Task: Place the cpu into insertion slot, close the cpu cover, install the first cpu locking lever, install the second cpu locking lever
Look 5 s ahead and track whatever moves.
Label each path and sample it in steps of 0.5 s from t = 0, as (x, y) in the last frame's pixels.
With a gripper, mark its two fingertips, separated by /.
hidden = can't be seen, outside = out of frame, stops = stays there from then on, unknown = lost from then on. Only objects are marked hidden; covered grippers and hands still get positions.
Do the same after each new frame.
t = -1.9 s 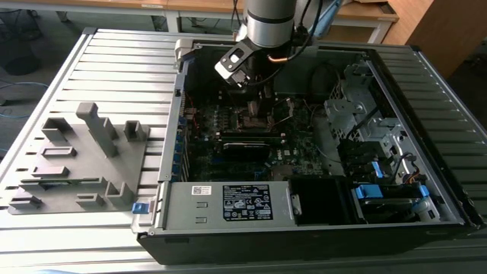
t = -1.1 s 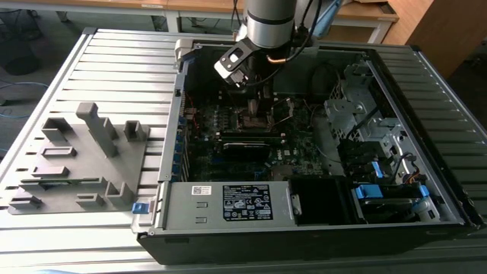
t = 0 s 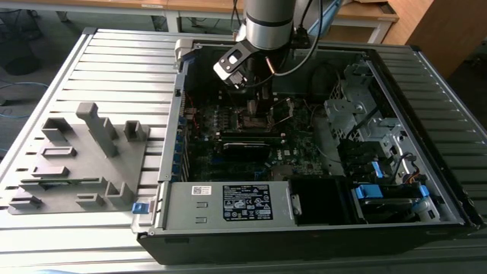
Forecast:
square CPU chip: (257, 107) (257, 108) (257, 110) (256, 111) (256, 112) (255, 113) (255, 115) stops

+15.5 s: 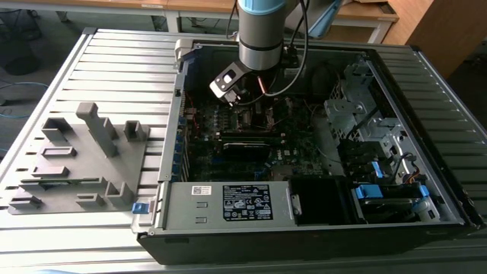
gripper: (258, 129)/(256, 113) (258, 128)/(256, 112) (258, 126)/(257, 110) (258, 124)/(257, 107) (258, 124)/(257, 107) (258, 124)/(257, 107) (258, 122)/(257, 110) (258, 119)/(257, 113) stops

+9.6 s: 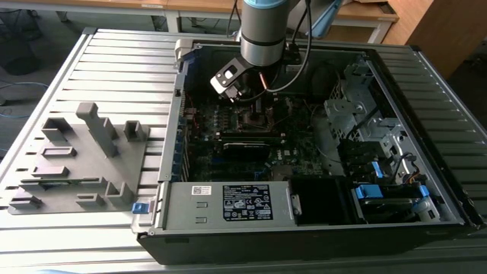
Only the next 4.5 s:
gripper: (257, 119)/(257, 119) (257, 119)/(257, 119) (257, 120)/(257, 119) (257, 118)/(257, 118) (257, 115)/(257, 115) (258, 114)/(258, 114) (258, 114)/(258, 113) (258, 114)/(258, 113) (258, 113)/(258, 112) (258, 109)/(258, 109)

